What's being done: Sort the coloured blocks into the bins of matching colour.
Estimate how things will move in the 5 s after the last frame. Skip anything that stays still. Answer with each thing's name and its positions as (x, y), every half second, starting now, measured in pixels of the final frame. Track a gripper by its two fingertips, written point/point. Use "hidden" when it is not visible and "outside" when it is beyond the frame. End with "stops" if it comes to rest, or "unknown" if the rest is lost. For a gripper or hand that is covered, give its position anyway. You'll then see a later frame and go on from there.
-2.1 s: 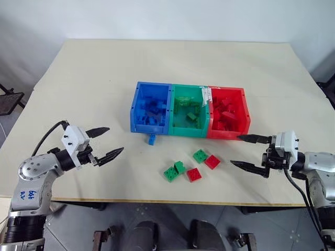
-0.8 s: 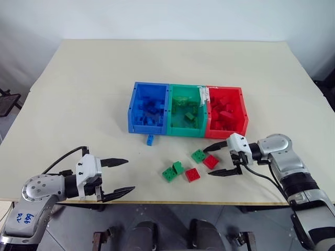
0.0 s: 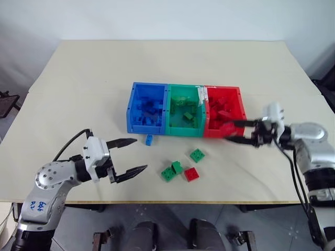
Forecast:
red square block: (228, 129) (227, 102) (218, 106) (217, 105) (218, 106) (217, 106) hidden (218, 105) stops
green square block: (197, 155) (199, 156) (198, 156) (197, 156) (199, 156) (199, 144) (187, 104) (179, 124) stops
left gripper: (138, 140)/(148, 166) (144, 135)/(153, 160) (148, 136)/(156, 161) (133, 149)/(142, 173) (123, 155)/(133, 179) (125, 150)/(136, 175) (126, 139)/(140, 162) (136, 138)/(146, 162) (146, 139)/(153, 163) (135, 149)/(141, 175) (125, 152)/(133, 178)
right gripper: (228, 123)/(223, 138) (244, 95)/(232, 112) (255, 120)/(247, 142) (225, 142)/(224, 165) (197, 148)/(199, 167) (190, 138)/(189, 152) (188, 93)/(182, 107) (218, 104)/(211, 127) (243, 144)/(238, 168) (210, 156)/(210, 182) (191, 159)/(191, 181)

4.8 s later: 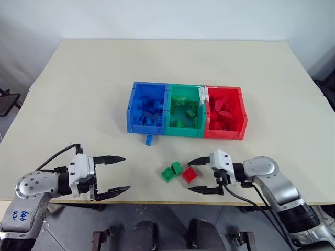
red square block: (189, 175) (201, 160) (217, 113) (225, 121) (226, 126) stops
green studded block: (177, 167) (176, 167) (175, 167) (175, 167) (176, 167) (177, 167) (179, 166) (182, 155) (183, 117) (183, 112) (185, 119)
left gripper: (126, 159)/(131, 186) (125, 142)/(135, 167) (126, 137)/(137, 161) (106, 140)/(117, 161) (132, 144)/(140, 166) (152, 149)/(158, 168) (168, 154)/(173, 169) (183, 147)/(189, 158) (185, 107)/(195, 120) (158, 109)/(168, 128) (115, 138)/(125, 161)
right gripper: (187, 164)/(188, 189) (197, 152)/(197, 170) (220, 106)/(211, 120) (234, 124)/(227, 146) (240, 140)/(237, 166) (239, 142)/(236, 168) (238, 142)/(233, 168) (241, 138)/(232, 163) (260, 130)/(242, 150) (247, 127)/(233, 150) (223, 138)/(219, 165)

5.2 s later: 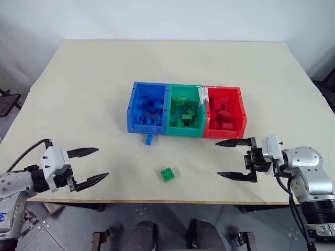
green square block: (167, 175) (170, 161) (173, 143) (176, 125) (173, 115) (170, 116) (172, 115) (173, 114) stops
small blue block: (149, 140) hidden hidden hidden (147, 140) (144, 141) (146, 140) (147, 140) (149, 141) (150, 135) (153, 109)
left gripper: (99, 149)/(109, 173) (128, 145)/(134, 167) (150, 133)/(156, 149) (172, 122)/(178, 132) (159, 112)/(167, 128) (145, 116)/(156, 136) (142, 123)/(157, 140) (139, 131)/(158, 143) (142, 136)/(156, 144) (147, 134)/(154, 137) (149, 106)/(160, 112)
right gripper: (215, 144)/(217, 173) (226, 142)/(223, 170) (236, 141)/(229, 167) (247, 139)/(234, 164) (247, 129)/(231, 151) (239, 131)/(226, 155) (240, 133)/(228, 156) (240, 134)/(229, 158) (240, 135)/(229, 159) (238, 134)/(226, 157) (241, 125)/(225, 145)

